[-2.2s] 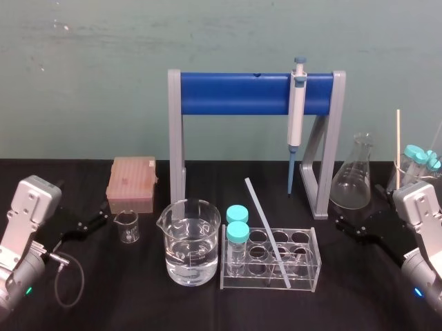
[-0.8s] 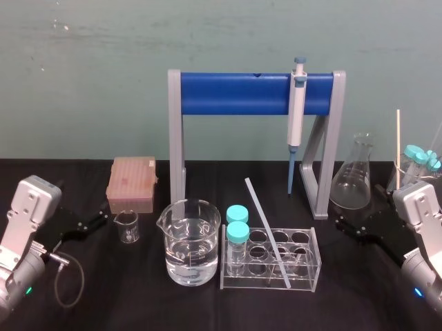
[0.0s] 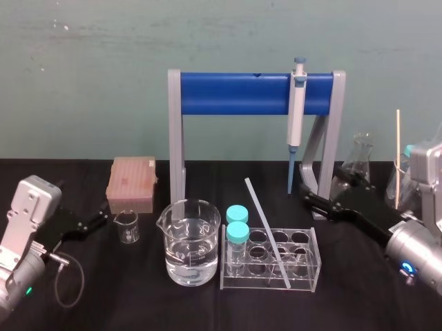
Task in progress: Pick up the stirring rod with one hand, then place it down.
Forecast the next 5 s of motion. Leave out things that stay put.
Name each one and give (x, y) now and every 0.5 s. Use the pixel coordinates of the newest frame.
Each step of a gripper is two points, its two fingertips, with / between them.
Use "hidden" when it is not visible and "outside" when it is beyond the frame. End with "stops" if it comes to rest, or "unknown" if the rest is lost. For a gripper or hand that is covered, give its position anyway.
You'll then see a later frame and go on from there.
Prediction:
translucent white stirring rod: (268, 233) (268, 233) (268, 233) (268, 233) (268, 233) (269, 233) (270, 229) (271, 220) (284, 191) (312, 150) (326, 143)
robot's right gripper: (300, 185)/(334, 169) (255, 188)/(284, 169) (235, 195)/(262, 176) (228, 200)/(256, 180) (230, 199)/(255, 180) (237, 193)/(250, 184) (244, 190)/(247, 188) (249, 174)/(251, 172) (263, 160)/(266, 158) (309, 93)/(312, 91) (321, 96)/(325, 94)

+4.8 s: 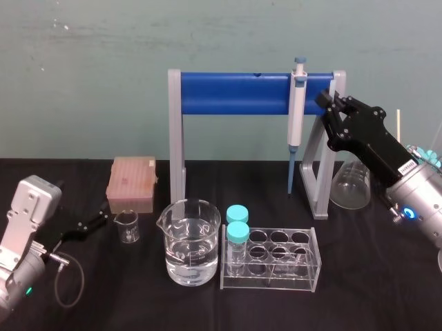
translucent white stirring rod: (326, 141) (325, 147) (325, 151) (324, 154) (323, 154) (321, 155) (312, 163) (303, 170) (286, 197) (279, 198) (275, 217)
robot's right gripper: (320, 92)/(323, 90) (319, 100)/(323, 98) (317, 103)/(320, 101) (316, 106)/(319, 104) (314, 105)/(317, 104) (313, 107)/(316, 105) (311, 108)/(314, 106) (292, 124)/(294, 122) (273, 152)/(275, 150) (265, 155)/(267, 153) (259, 175)/(261, 173)

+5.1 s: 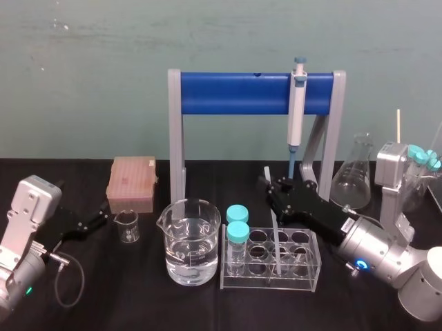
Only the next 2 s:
translucent white stirring rod: (274, 221) (274, 228) (272, 230) (269, 233) (269, 233)
robot's right gripper: (257, 179)/(260, 177) (256, 187)/(259, 185) (253, 187)/(260, 182) (245, 191)/(264, 176) (270, 211)/(296, 191)

